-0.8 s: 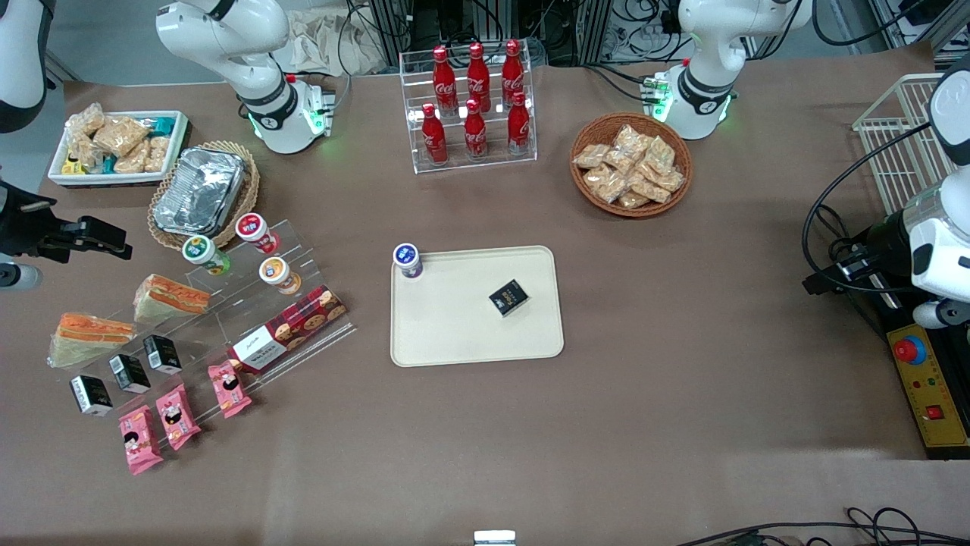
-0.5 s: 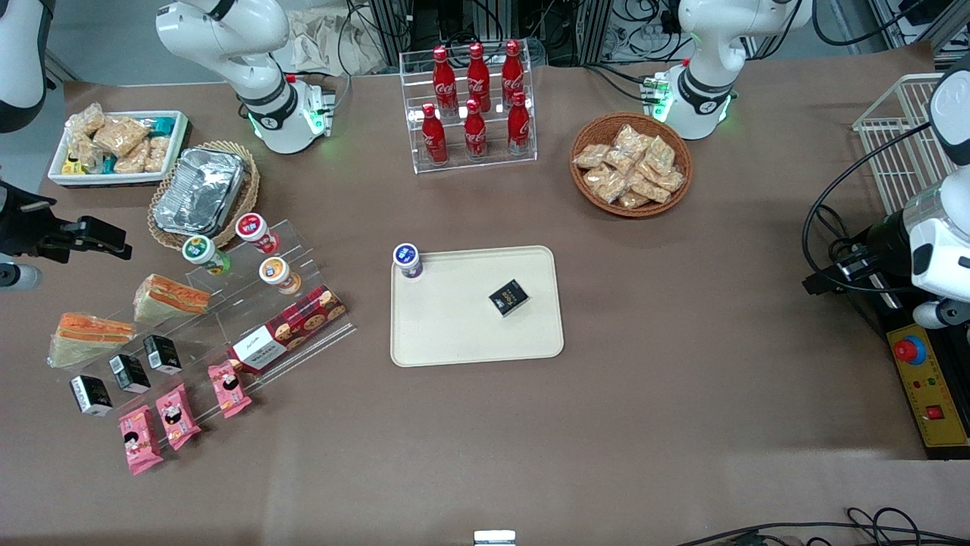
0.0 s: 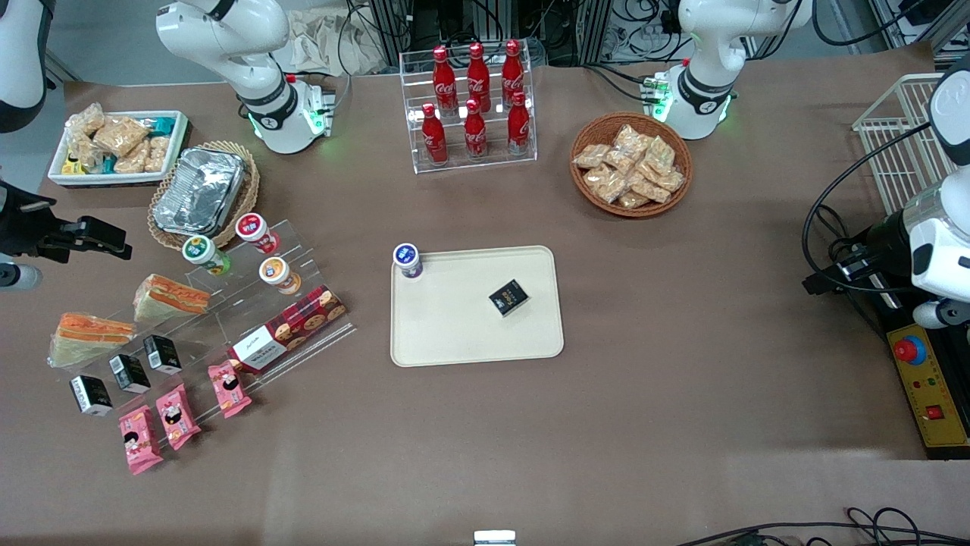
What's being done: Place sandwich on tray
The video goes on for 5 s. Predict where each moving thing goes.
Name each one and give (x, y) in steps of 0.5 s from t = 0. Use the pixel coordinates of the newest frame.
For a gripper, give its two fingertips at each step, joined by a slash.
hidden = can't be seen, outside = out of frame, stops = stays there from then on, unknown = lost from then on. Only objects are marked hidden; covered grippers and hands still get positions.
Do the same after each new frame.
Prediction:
gripper: (72, 257)/(129, 254) (61, 256)/(119, 254) (37, 258)/(94, 259) (15, 284)/(70, 285) (2, 295)/(53, 303) (11, 294)/(39, 324) (29, 302)/(32, 345) (59, 311)/(58, 356) (73, 312)/(72, 354) (86, 321)/(84, 348) (76, 334)/(78, 343)

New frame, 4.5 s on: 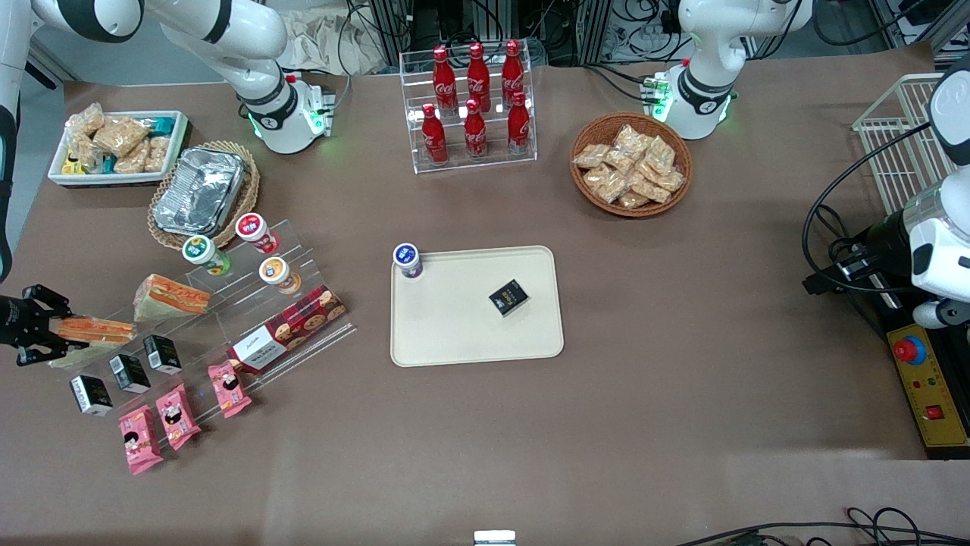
wrapped triangular sandwich: (89, 337) (78, 342) (66, 347) (71, 351) (173, 342) (321, 324) (445, 325) (469, 330) stops
gripper: (86, 322)/(84, 347) (75, 334)/(76, 343) (59, 333)/(64, 339) (63, 331)/(71, 334) (159, 319)/(168, 316) (295, 306)/(303, 298) (410, 313)/(415, 305) (450, 322)/(453, 315) (451, 330)/(457, 316) (434, 347)/(456, 310) (371, 336)/(411, 305)

